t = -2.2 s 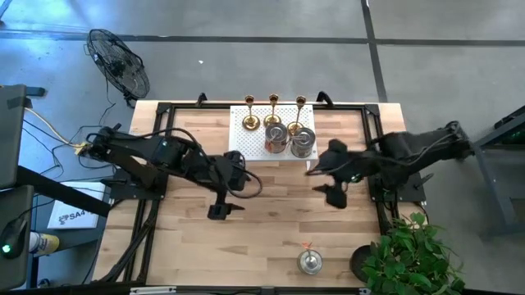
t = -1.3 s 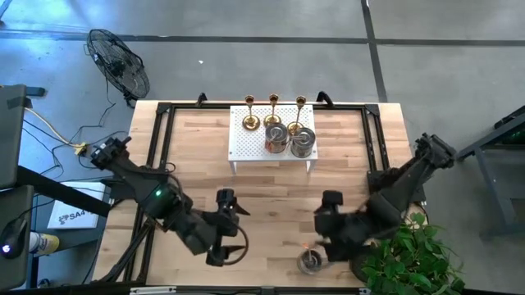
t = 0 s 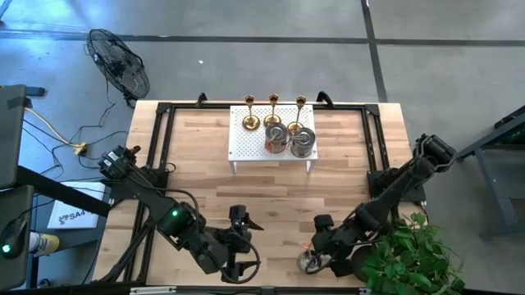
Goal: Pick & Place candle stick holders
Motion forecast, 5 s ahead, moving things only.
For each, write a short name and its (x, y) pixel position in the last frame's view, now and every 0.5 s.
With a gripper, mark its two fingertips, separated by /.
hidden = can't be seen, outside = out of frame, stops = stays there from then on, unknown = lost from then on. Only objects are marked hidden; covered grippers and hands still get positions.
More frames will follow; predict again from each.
silver metal canister with orange tag: (309, 261) (309, 261) (309, 261) hidden hidden hidden hidden hidden (294, 253) (282, 243) (276, 237)
robot's left gripper: (264, 230)/(262, 261) (264, 230)/(262, 261) (264, 230)/(261, 262) (264, 231)/(261, 262) (264, 231)/(261, 262) (263, 231)/(261, 263) (263, 232)/(260, 263) (263, 232)/(261, 263) (263, 234)/(260, 265) (264, 226)/(263, 258) (268, 221)/(268, 252)
robot's right gripper: (323, 267)/(315, 243) (322, 269)/(313, 245) (320, 272)/(310, 248) (316, 271)/(308, 246) (311, 272)/(303, 248) (309, 275)/(301, 251) (309, 274)/(303, 252) (309, 272)/(302, 250) (301, 267)/(295, 244) (290, 257)/(282, 231) (282, 254)/(275, 228)

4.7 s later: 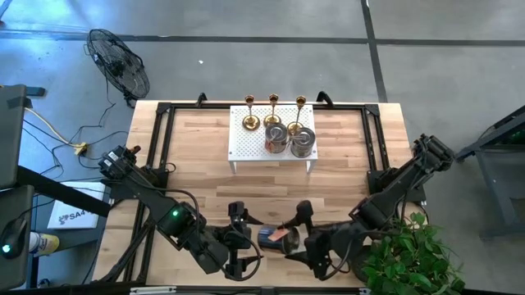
silver metal canister with orange tag: (277, 238) (275, 237) (276, 234) (280, 238) (283, 237) (285, 225) (279, 196) (259, 156) (246, 136) hidden (232, 208)
robot's left gripper: (264, 224)/(264, 256) (272, 219)/(272, 249) (275, 215)/(275, 245) (280, 222)/(278, 247) (282, 223)/(280, 248) (283, 220)/(282, 244) (272, 180)/(280, 203) (246, 149)/(263, 166) (233, 124)/(251, 135) (237, 128)/(250, 135) (242, 138)/(242, 138)
robot's right gripper: (285, 255)/(278, 229) (281, 253)/(274, 227) (281, 251)/(274, 225) (282, 252)/(275, 227) (284, 254)/(276, 228) (289, 253)/(284, 227) (313, 247)/(315, 219) (319, 231)/(330, 205) (325, 229)/(339, 203) stops

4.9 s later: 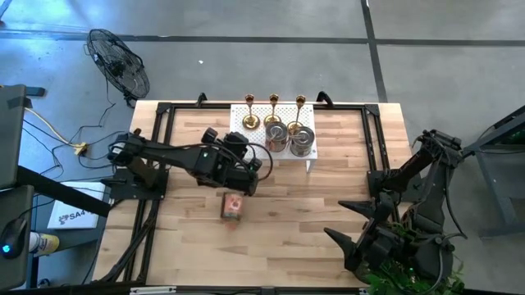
silver metal canister with orange tag: (232, 206) (230, 217) stops
robot's left gripper: (242, 135)/(243, 136) (236, 150)/(237, 151) (232, 173)/(233, 174) (229, 175)/(234, 183) (222, 178)/(237, 199) (218, 192)/(230, 215) (215, 205)/(226, 228) (219, 208)/(229, 231) (213, 207)/(233, 221) (222, 211)/(243, 220) (226, 220)/(247, 228)
robot's right gripper: (325, 229)/(339, 203) (321, 222)/(335, 197) (316, 217)/(330, 192) (314, 224)/(326, 197) (313, 229)/(323, 201) (302, 240)/(303, 211) (300, 237)/(298, 210) (300, 238)/(299, 210) (298, 234)/(297, 206) (303, 230)/(299, 205) (311, 242)/(302, 218)

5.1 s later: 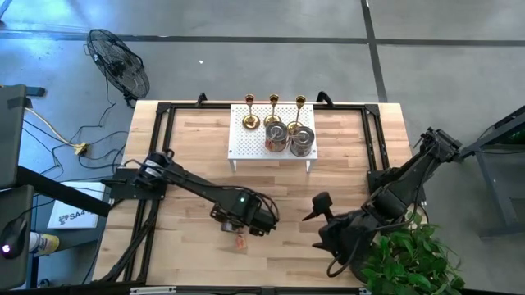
silver metal canister with orange tag: (233, 218) (232, 218) (232, 218) (236, 223) (238, 225) (239, 225) (239, 224) hidden hidden (241, 207) (249, 200)
robot's left gripper: (229, 219)/(250, 228) (224, 218)/(245, 226) (222, 216)/(242, 225) (224, 218)/(242, 228) (226, 217)/(243, 229) (229, 213)/(244, 226) (229, 212)/(244, 223) (245, 210)/(260, 224) (250, 206)/(266, 222) (239, 189)/(256, 212) (250, 182)/(263, 204)
robot's right gripper: (313, 244)/(303, 220) (316, 249)/(304, 225) (315, 250)/(304, 226) (314, 251)/(303, 227) (314, 251)/(303, 227) (314, 251)/(303, 227) (314, 250)/(303, 226) (313, 249)/(302, 224) (320, 252)/(308, 229) (314, 235)/(308, 211) (308, 227)/(303, 202)

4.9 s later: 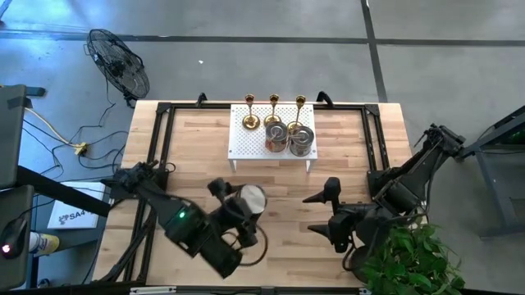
silver metal canister with orange tag: (249, 202) (252, 193) (248, 178) (245, 154) (237, 123) (223, 117) (216, 125) (221, 127) (228, 130) (231, 131) (232, 132)
robot's left gripper: (248, 185)/(262, 208) (252, 174)/(262, 197) (249, 169)/(252, 194) (251, 135)/(250, 156) (252, 109)/(243, 125) (241, 104)/(229, 118) (232, 119)/(215, 127) (236, 122)/(217, 126) (240, 127)/(221, 129) (243, 126)/(224, 129) (245, 130)/(226, 132)
robot's right gripper: (308, 227)/(303, 202) (307, 227)/(303, 202) (307, 227)/(303, 201) (302, 214)/(303, 188) (296, 199)/(300, 173) (295, 197)/(300, 171) (294, 194)/(300, 169) (293, 196)/(298, 170) (294, 200)/(297, 174) stops

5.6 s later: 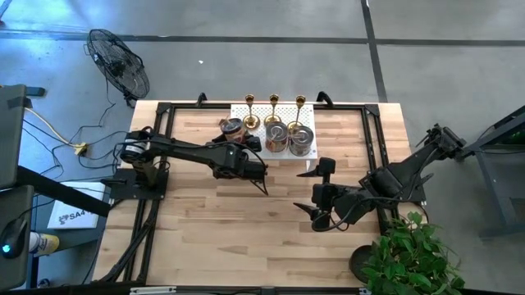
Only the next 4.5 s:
robot's left gripper: (246, 133)/(227, 135) (247, 136)/(228, 139) (251, 138)/(233, 144) (249, 142)/(229, 145) (249, 144)/(228, 146) (247, 143)/(226, 146) (247, 144)/(226, 148) (253, 144)/(232, 148) stops

